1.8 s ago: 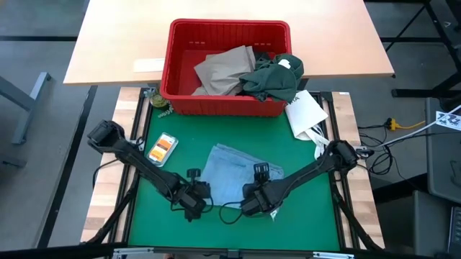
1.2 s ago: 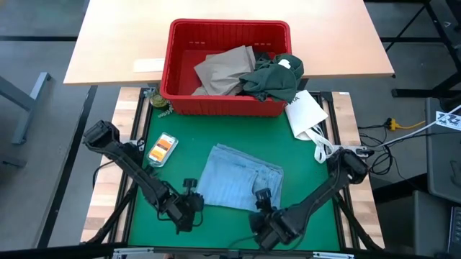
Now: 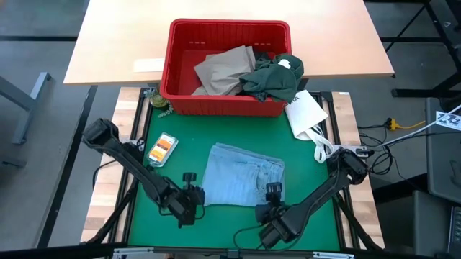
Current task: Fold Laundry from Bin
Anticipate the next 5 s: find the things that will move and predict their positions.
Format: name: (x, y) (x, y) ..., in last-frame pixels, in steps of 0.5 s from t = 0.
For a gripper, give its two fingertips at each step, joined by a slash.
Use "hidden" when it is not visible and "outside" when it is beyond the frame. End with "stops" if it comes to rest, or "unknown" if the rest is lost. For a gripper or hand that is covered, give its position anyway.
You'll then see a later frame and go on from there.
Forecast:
light blue denim shorts: (243, 177) (242, 177) (242, 178) (242, 178) (242, 177) (241, 176) (242, 176) (242, 174) (241, 166) (242, 153) (244, 143)
left gripper: (203, 191)/(202, 201) (213, 167)/(211, 179) (223, 147)/(223, 158) (225, 144)/(226, 148) (221, 146)/(220, 153) (214, 148)/(213, 160) (214, 168)/(212, 179) (216, 186)/(214, 195) (218, 183)/(217, 188) (222, 170)/(222, 173) (222, 161)/(221, 165)
right gripper: (261, 204)/(264, 211) (252, 184)/(253, 195) (259, 173)/(260, 179) (261, 171)/(262, 175) (258, 173)/(259, 180) (254, 176)/(257, 186) (250, 184)/(253, 195) (246, 191)/(248, 199) (243, 183)/(244, 187) (240, 162)/(240, 165) (237, 144)/(237, 147)

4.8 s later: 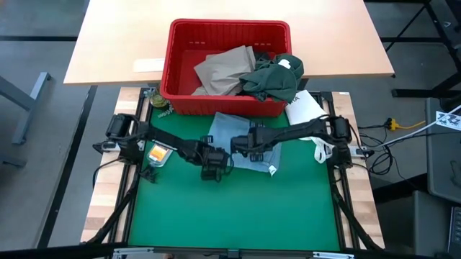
light blue denim shorts: (244, 142) (243, 145) (241, 147) (237, 148) (229, 148) (224, 148) (225, 148) (235, 147) (261, 147) stops
left gripper: (225, 158)/(225, 161) (217, 166)/(215, 172) (208, 173)/(204, 183) (197, 178)/(194, 191) (192, 181)/(189, 194) (190, 183)/(187, 196) (192, 189)/(190, 195) stops
right gripper: (237, 144)/(237, 147) (236, 143)/(236, 147) (235, 143)/(235, 147) (233, 141)/(234, 146) (235, 143)/(235, 148) (229, 143)/(230, 149) (211, 142)/(211, 149) (223, 152)/(223, 155) (242, 146)/(242, 150) (251, 130)/(251, 137) (262, 103)/(260, 113)

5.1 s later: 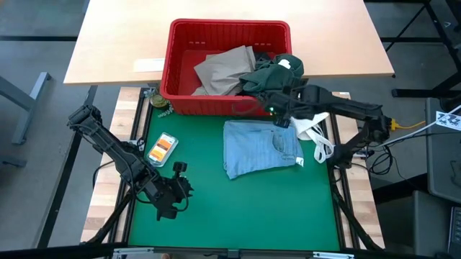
right gripper: (264, 96)/(262, 106) (259, 88)/(255, 100) (258, 84)/(253, 97) (269, 82)/(263, 96) (281, 82)/(274, 97) (272, 84)/(267, 99) (261, 84)/(257, 97) (257, 85)/(255, 95) (254, 87)/(252, 93) stops

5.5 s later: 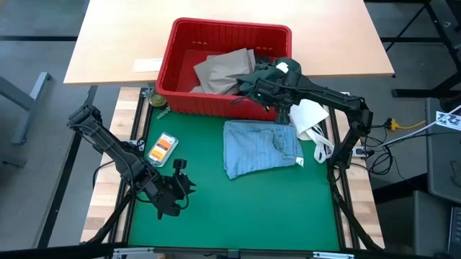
dark green garment: (272, 81) (272, 82) (271, 82) (270, 82) (268, 83) (264, 91) (262, 102) (262, 115) stops
left gripper: (196, 185)/(195, 191) (196, 185)/(195, 191) (196, 185)/(195, 191) (197, 185)/(196, 191) (199, 182)/(199, 188) (204, 167)/(205, 172) (212, 149)/(214, 156) (224, 131)/(228, 143) (232, 125)/(235, 138) (238, 122)/(240, 135) (241, 126)/(242, 138)
right gripper: (252, 86)/(251, 94) (253, 84)/(251, 92) (254, 81)/(252, 90) (251, 83)/(250, 88) (250, 88)/(250, 90) (259, 104)/(259, 108) (269, 125)/(269, 128) (277, 143)/(277, 146) stops

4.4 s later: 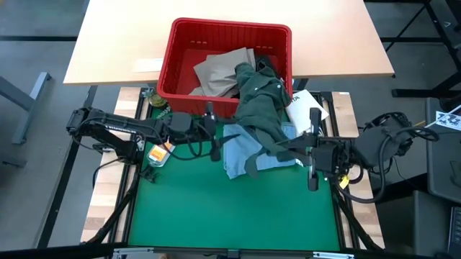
dark green garment: (263, 116) (263, 116) (263, 117) (261, 120) (262, 127) (260, 130) (253, 140) (240, 150) (235, 158) (231, 166) (226, 172)
left gripper: (238, 121)/(240, 135) (240, 125)/(242, 137) (243, 129)/(243, 140) (238, 138)/(238, 140) (234, 136)/(234, 138) (232, 153)/(232, 155) (226, 172)/(225, 175) (210, 191)/(209, 194) (204, 201)/(203, 203) (201, 204)/(200, 206) (190, 215)/(190, 218)
right gripper: (278, 144)/(278, 147) (278, 145)/(278, 148) (279, 146)/(279, 149) (279, 160)/(279, 163) (285, 181)/(286, 184) (282, 182)/(284, 186) (282, 181)/(284, 191) (279, 180)/(281, 195) (265, 178)/(267, 194) (256, 142)/(256, 158) (241, 134)/(239, 149)

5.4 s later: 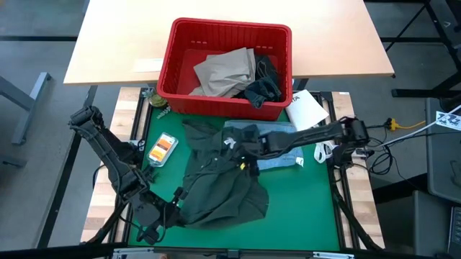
dark green garment: (224, 176) (224, 176) (224, 175) (221, 170) (207, 152) (207, 155) (214, 160) stops
left gripper: (185, 219)/(184, 222) (186, 219)/(185, 221) (185, 213)/(184, 215) (178, 189)/(177, 191) (157, 132)/(157, 134) (153, 119)/(155, 129) (158, 143)/(158, 153) (172, 163)/(174, 180) (182, 176)/(186, 195) (185, 178)/(191, 192) (188, 182)/(192, 188)
right gripper: (232, 144)/(233, 160) (231, 149)/(231, 158) (230, 152)/(231, 157) (235, 151)/(236, 153) (250, 137)/(250, 140) (253, 134)/(253, 137) stops

